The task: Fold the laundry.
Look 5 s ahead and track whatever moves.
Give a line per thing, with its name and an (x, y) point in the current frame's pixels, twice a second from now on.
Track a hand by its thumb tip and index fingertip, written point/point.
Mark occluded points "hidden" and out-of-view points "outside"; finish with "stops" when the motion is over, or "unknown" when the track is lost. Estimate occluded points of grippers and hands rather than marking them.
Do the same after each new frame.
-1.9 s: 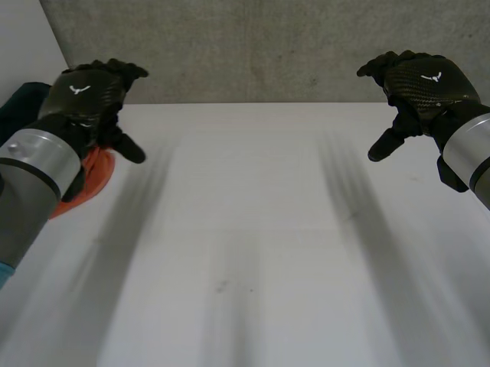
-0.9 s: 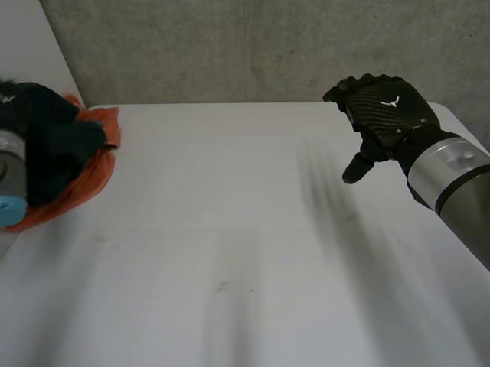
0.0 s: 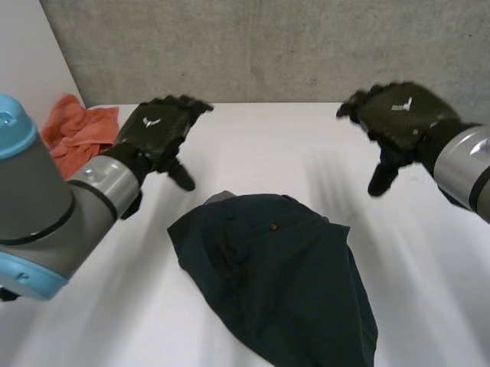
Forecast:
dark green shorts: (282, 278) (282, 278) (279, 250) (275, 215) (274, 228) (274, 228) (266, 225) (257, 186) (249, 139) (241, 91) (270, 181)
left robot hand: (191, 187)/(211, 108) (185, 243)/(208, 191) (247, 235)/(285, 171) (326, 211)/(382, 124) (241, 208)/(275, 149) (207, 243)/(228, 200) (205, 226)/(221, 188) (196, 180)/(210, 143) (185, 129)/(198, 92) (174, 79)/(185, 41) (183, 226)/(205, 187)
right robot hand: (374, 192)/(338, 115) (369, 246)/(329, 178) (387, 237)/(353, 170) (411, 212)/(385, 144) (406, 232)/(364, 169) (385, 261)/(353, 206) (363, 246)/(338, 210) (358, 197)/(337, 165) (357, 140)/(340, 110) (356, 84)/(343, 55) (361, 213)/(340, 182)

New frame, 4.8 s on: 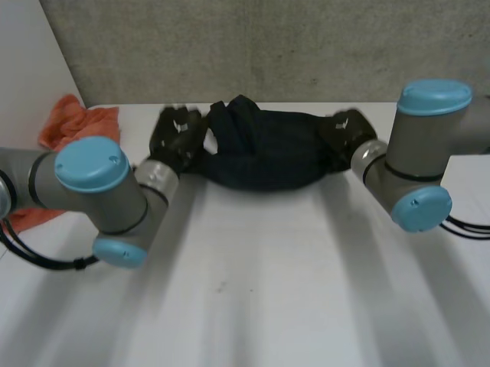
dark green shorts: (259, 148) (288, 229) (277, 248) (276, 247) (276, 246) (275, 242) (274, 238) (276, 224) (280, 201) (282, 190) (284, 190)
left robot hand: (197, 162)/(205, 130) (162, 321)/(205, 271) (188, 213)/(225, 151) (185, 206)/(212, 158) (181, 199)/(199, 165) (165, 199)/(184, 147) (167, 280)/(190, 218) (184, 283)/(206, 225) (200, 198)/(217, 147) (203, 165)/(223, 108) (199, 213)/(217, 142)
right robot hand: (334, 167)/(322, 138) (402, 281)/(367, 248) (402, 291)/(364, 252) (400, 290)/(362, 251) (398, 289)/(360, 250) (390, 269)/(360, 232) (385, 257)/(360, 220) (376, 226)/(356, 189) (363, 176)/(349, 139) (374, 180)/(357, 129) (378, 229)/(365, 187)

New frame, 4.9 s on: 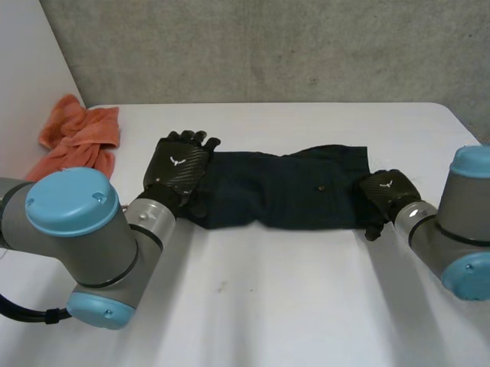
dark green shorts: (282, 190) (295, 190) (314, 191) (298, 205) (288, 211) (284, 211) (280, 211) (292, 206) (366, 183) (440, 160) hidden
left robot hand: (201, 214)/(218, 141) (191, 208)/(214, 144) (199, 190)/(212, 115) (242, 208)/(259, 142) (254, 218)/(269, 157) (251, 217)/(271, 151) (251, 212)/(285, 136) (252, 208)/(296, 125) (253, 206)/(298, 124) (255, 204)/(300, 123) (192, 200)/(227, 129)
right robot hand: (371, 236)/(358, 191) (406, 200)/(394, 168) (318, 183)/(286, 151) (323, 206)/(300, 154) (331, 219)/(311, 165) (330, 224)/(315, 177) (323, 229)/(315, 187) (318, 233)/(315, 195) outside outside outside

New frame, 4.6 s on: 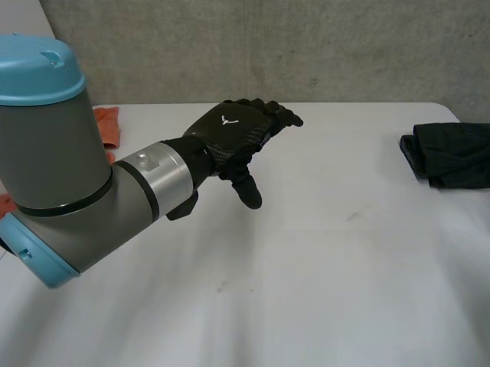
orange towel: (66, 165) (66, 165) (66, 165) (66, 165) (66, 165) (66, 165) (66, 165) (66, 165) (70, 157) (182, 188) (237, 204)
left robot hand: (256, 204)/(301, 123) (176, 199)/(209, 130) (96, 194)/(117, 137) (59, 182)/(71, 142) (118, 150)/(126, 101) (75, 190)/(85, 148) (76, 190)/(82, 159) (70, 183)/(78, 145) (71, 159)/(76, 131) (203, 211)/(224, 152) (200, 204)/(225, 140)
right robot hand: outside outside outside (311, 253)/(265, 193) (336, 243)/(293, 181) (339, 242)/(297, 180) (339, 244)/(298, 182) (339, 248)/(297, 187) (338, 250)/(298, 190) (369, 222)/(337, 161) (360, 223)/(332, 160)

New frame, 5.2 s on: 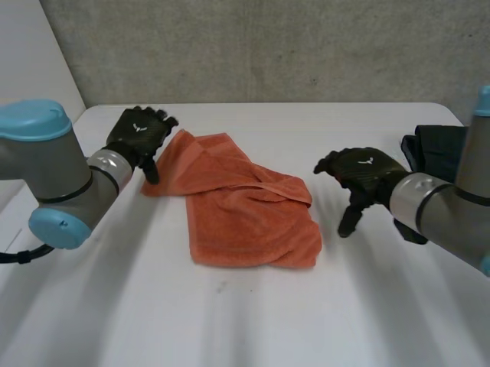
orange towel: (237, 204) (237, 204) (244, 148) (251, 167) (254, 223) (256, 254) (241, 261) (234, 265) (264, 175) (241, 168) (248, 198)
left robot hand: (154, 181)/(176, 123) (163, 182)/(178, 147) (140, 99)/(151, 76) (133, 104)/(142, 81) (156, 173)/(174, 134) (184, 220)/(216, 155) (214, 242)/(243, 191) (201, 261)/(217, 228) (183, 138)/(196, 106) (167, 186)/(182, 149) (186, 201)/(204, 163)
right robot hand: (344, 233)/(316, 170) (308, 212)/(294, 174) (314, 112)/(302, 83) (340, 135)/(315, 110) (351, 205)/(323, 168) (355, 229)/(335, 166) (345, 243)/(333, 180) (349, 274)/(341, 222) (343, 141)/(329, 119) (310, 161)/(291, 141) (325, 228)/(294, 186)

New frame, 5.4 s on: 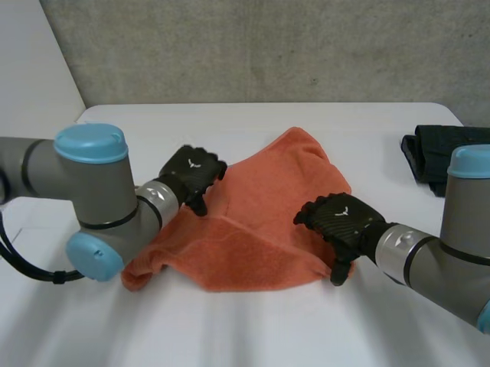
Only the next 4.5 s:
orange towel: (254, 222) (253, 222) (252, 222) (251, 222) (225, 173) (204, 136) (211, 145) (227, 164) (263, 161) (262, 121)
left robot hand: (201, 213)/(222, 174) (192, 214)/(211, 181) (182, 216)/(201, 187) (172, 218)/(190, 193) (151, 111)/(170, 79) (129, 24)/(142, 2) (130, 28)/(144, 2) (111, 66)/(125, 39) (94, 81)/(105, 58) (103, 15)/(109, 2)
right robot hand: (336, 281)/(296, 221) (339, 282)/(300, 222) (342, 283)/(303, 222) (345, 284)/(307, 223) (357, 270)/(331, 208) (354, 252)/(346, 208) (349, 231)/(345, 199) (392, 176)/(388, 159) (448, 85)/(436, 73) (425, 11)/(415, 2)

